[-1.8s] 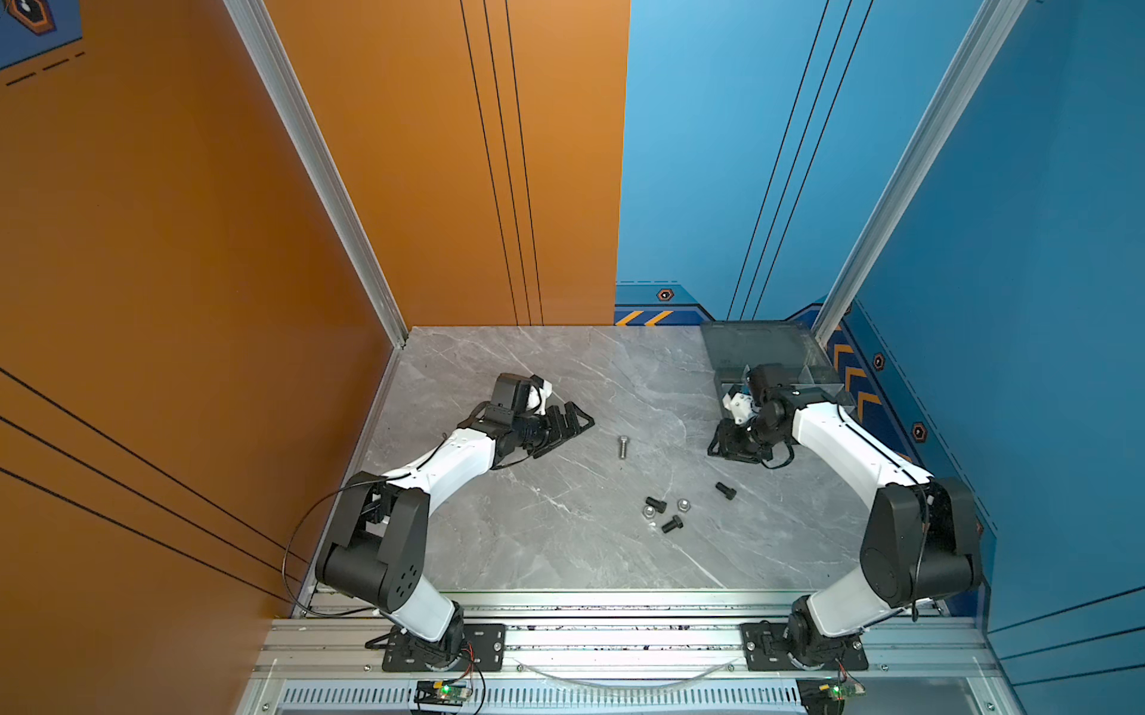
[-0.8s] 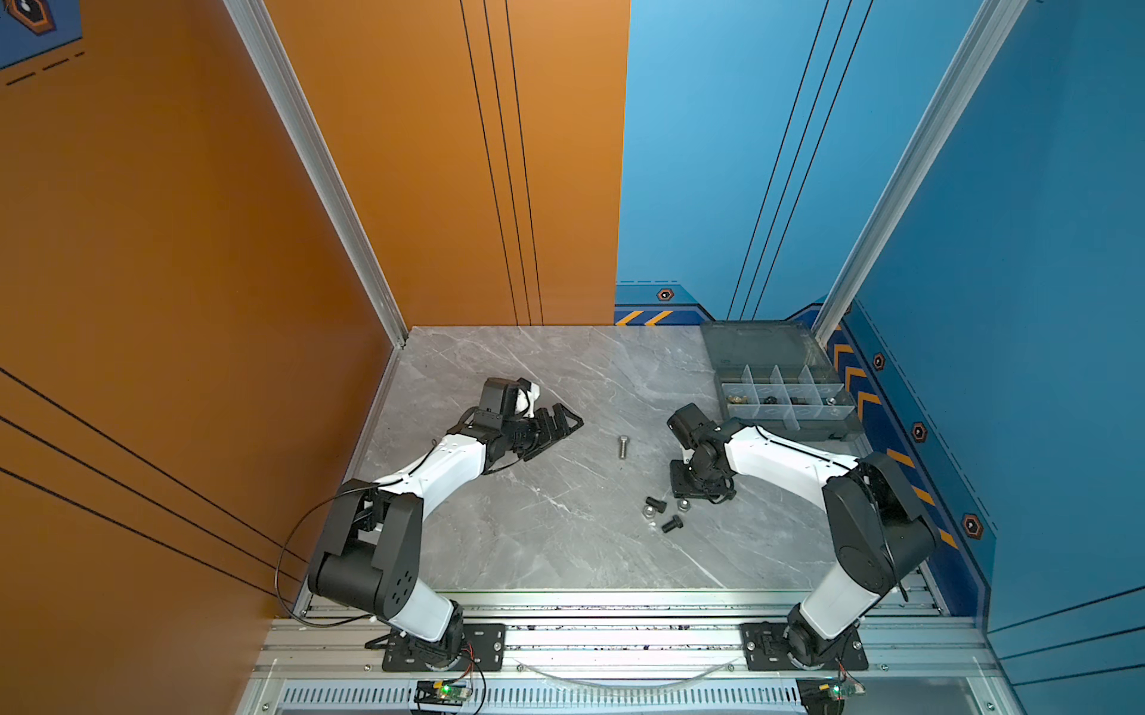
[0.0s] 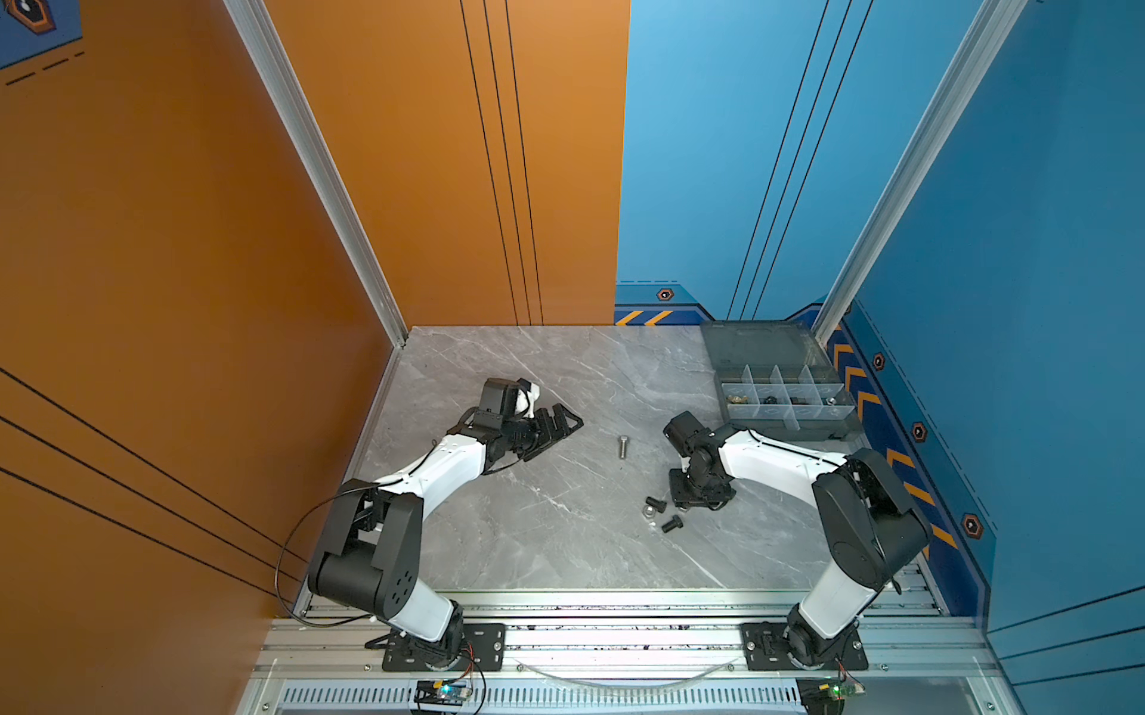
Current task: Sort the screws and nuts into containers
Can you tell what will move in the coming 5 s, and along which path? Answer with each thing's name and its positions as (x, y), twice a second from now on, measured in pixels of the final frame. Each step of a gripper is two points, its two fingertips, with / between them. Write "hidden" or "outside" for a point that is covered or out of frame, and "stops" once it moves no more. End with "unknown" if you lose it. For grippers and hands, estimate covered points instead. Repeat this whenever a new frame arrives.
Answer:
silver nut: (683, 504) (683, 504) (683, 504) hidden hidden hidden hidden hidden hidden hidden (830, 400)
robot's right gripper: (677, 505)/(694, 505) (676, 507)/(692, 506) (680, 506)/(689, 506) (744, 432)/(752, 436) (829, 385)/(835, 391) (837, 374)/(843, 381) (828, 386)/(834, 393) (836, 375)/(842, 381) (829, 384)/(834, 391) (827, 384)/(836, 394) (807, 364)/(818, 374)

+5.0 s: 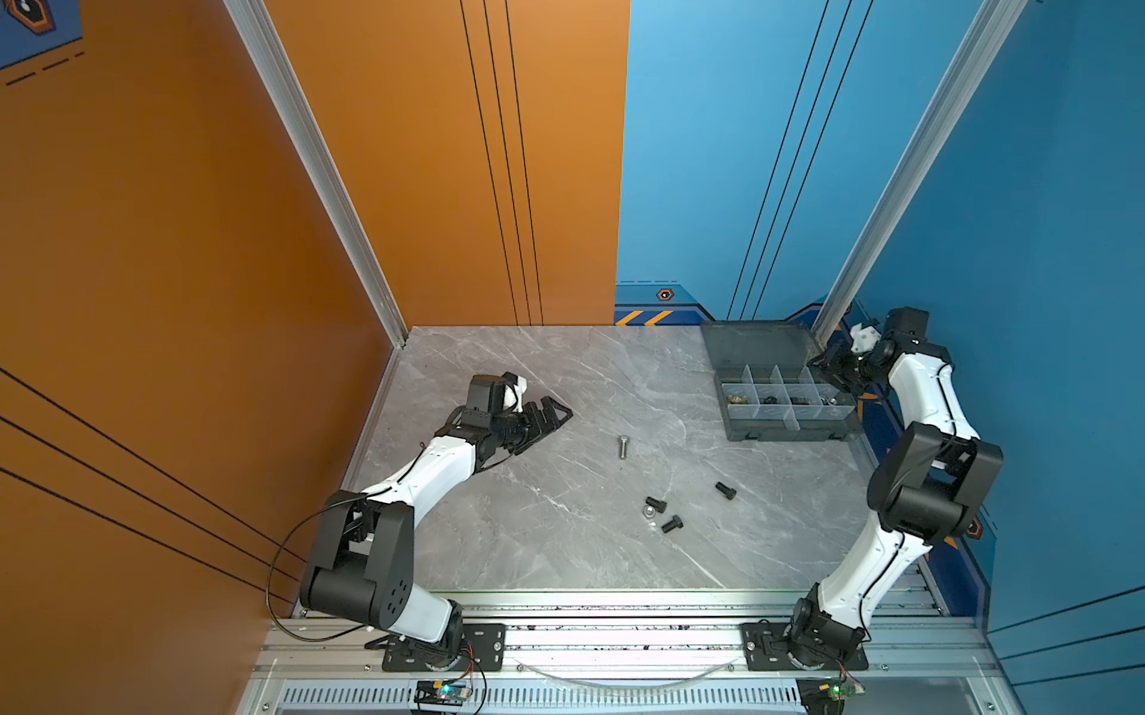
robot's right gripper: (807, 364)/(818, 374) (693, 430)/(706, 430) (633, 512)/(646, 505) (640, 529)/(654, 522) (646, 522)/(661, 515) (644, 521)/(659, 514) (640, 521)/(655, 512) (641, 520)/(653, 512) (642, 515)/(650, 511) (695, 428)/(704, 427) (810, 373)/(818, 378)

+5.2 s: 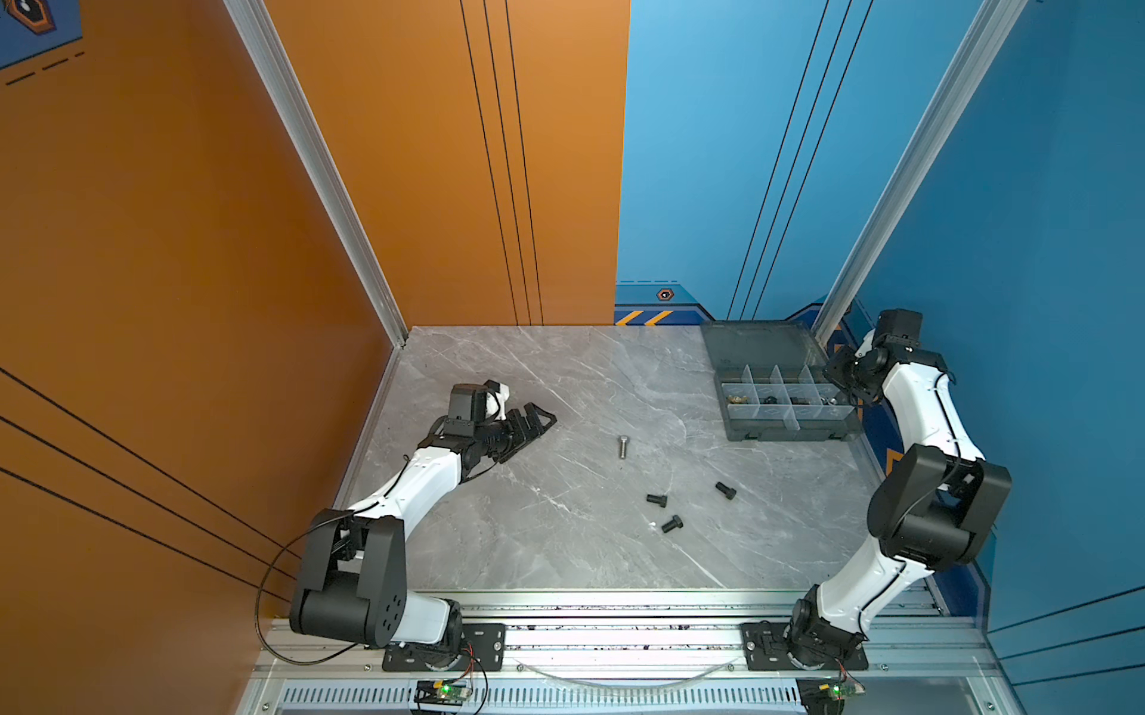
robot's right gripper: (826, 374)/(834, 379) (829, 373)/(836, 378) (830, 387)/(838, 392) (832, 390)/(840, 395) (834, 390)/(845, 398) (821, 393)/(834, 403) (750, 385)/(765, 391) (664, 420)/(681, 422) (632, 423)/(650, 426) (620, 427)/(638, 431) (623, 445)/(642, 444)

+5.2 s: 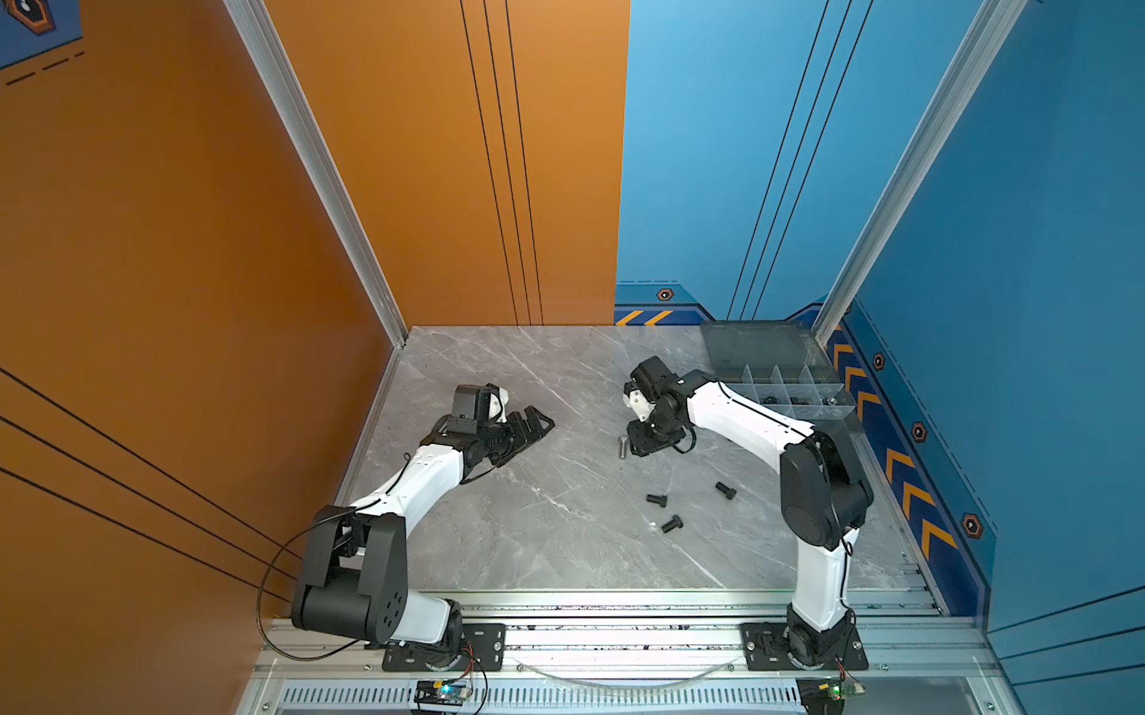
black bolt: (657, 500) (657, 500) (657, 500) (657, 500) (657, 500) (657, 500) (657, 500) (659, 493) (675, 467) (728, 418) hidden
robot's right gripper: (633, 452)/(650, 446) (654, 485)/(668, 474) (654, 501)/(666, 489) (656, 506)/(668, 494) (658, 508)/(669, 497) (659, 508)/(669, 498) (661, 506)/(668, 500) (662, 505)/(668, 500) (675, 473)/(683, 469) (736, 417)/(745, 416) (744, 415)/(754, 414)

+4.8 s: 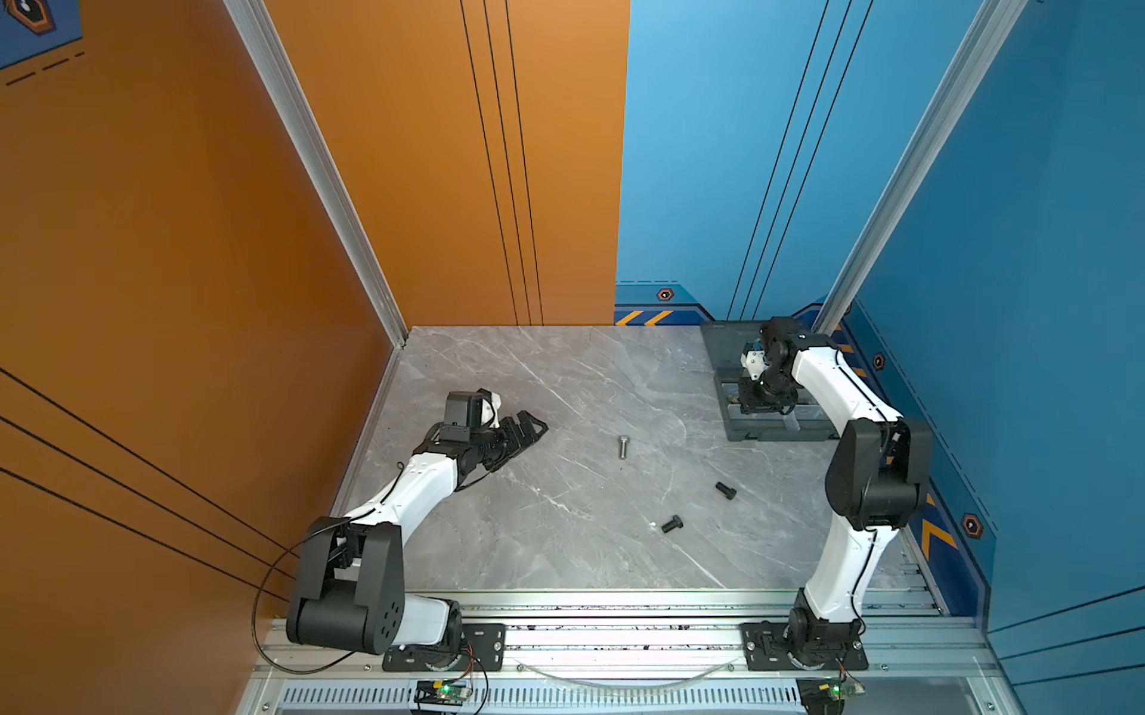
black bolt: (725, 490) (725, 490) (725, 490) (725, 490) (725, 490) (725, 490) hidden hidden hidden hidden (742, 422)
robot's right gripper: (743, 411)/(753, 410) (745, 420)/(754, 419) (738, 417)/(756, 416) (717, 465)/(737, 463) (718, 492)/(739, 490) (717, 497)/(738, 494) (715, 500)/(730, 497) (718, 498)/(726, 496) (747, 430)/(756, 430) (745, 416)/(754, 416) (743, 415)/(760, 415)

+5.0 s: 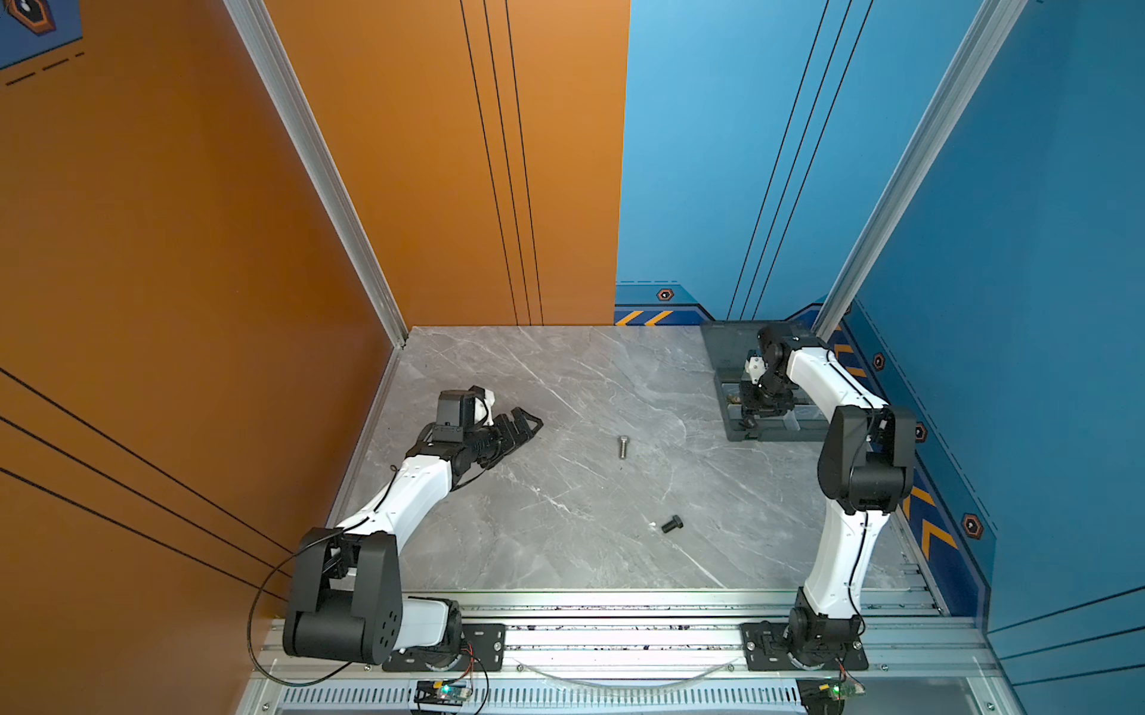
robot's right gripper: (743, 415)/(760, 415) (726, 431)/(744, 430) (682, 484)/(701, 481) (674, 519)/(693, 512) (673, 531)/(691, 521) (670, 544)/(686, 531) (671, 540)/(685, 526) (672, 538)/(684, 523) (675, 536)/(683, 526) (675, 536)/(682, 528) (686, 480)/(695, 476)

